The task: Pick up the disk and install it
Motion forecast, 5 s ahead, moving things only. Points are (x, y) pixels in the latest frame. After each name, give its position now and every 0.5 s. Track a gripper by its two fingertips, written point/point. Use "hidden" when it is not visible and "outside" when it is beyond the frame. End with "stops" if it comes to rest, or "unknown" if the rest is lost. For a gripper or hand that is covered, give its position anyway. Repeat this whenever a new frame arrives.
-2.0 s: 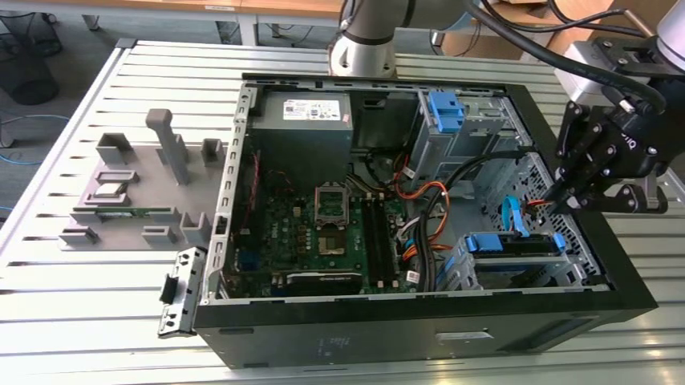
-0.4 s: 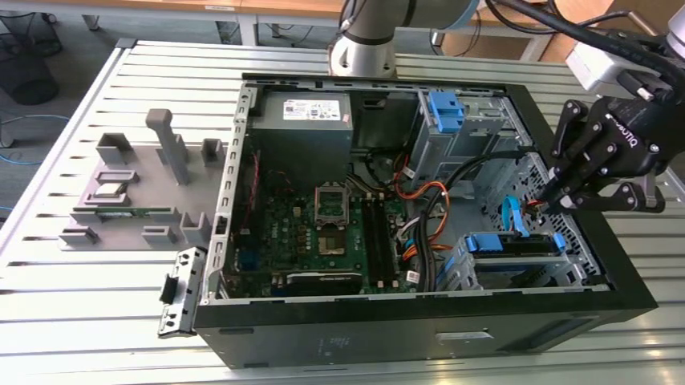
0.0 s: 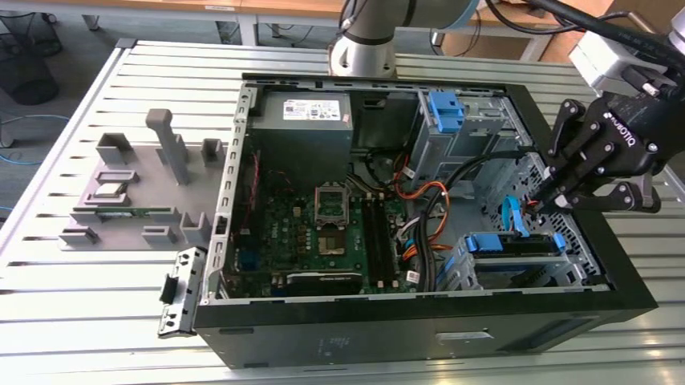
gripper: (543, 198)/(548, 209) (542, 198)/(547, 209) (542, 198)/(547, 208) (542, 198)/(547, 208) (542, 198)/(547, 208) (544, 197)/(549, 208) (548, 195)/(554, 206) (553, 194)/(559, 205) (560, 194)/(565, 204) (566, 194)/(572, 204) (572, 194)/(578, 204)

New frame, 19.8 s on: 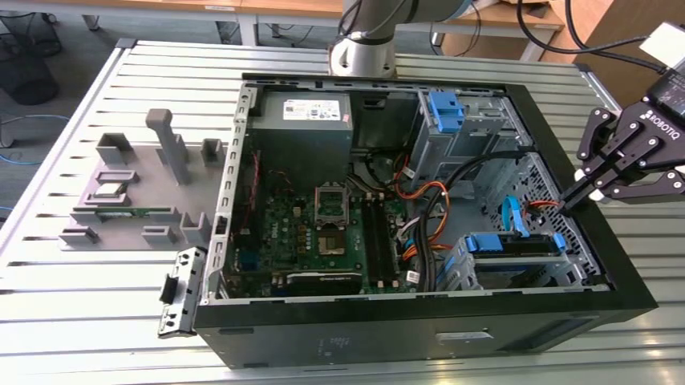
gripper: (572, 201)/(576, 206) (572, 201)/(576, 206) (573, 200)/(577, 205) (576, 198)/(579, 202) (574, 197)/(578, 202) (567, 198)/(571, 203) (561, 199)/(564, 204) (558, 199)/(561, 204) (562, 200)/(565, 205) stops

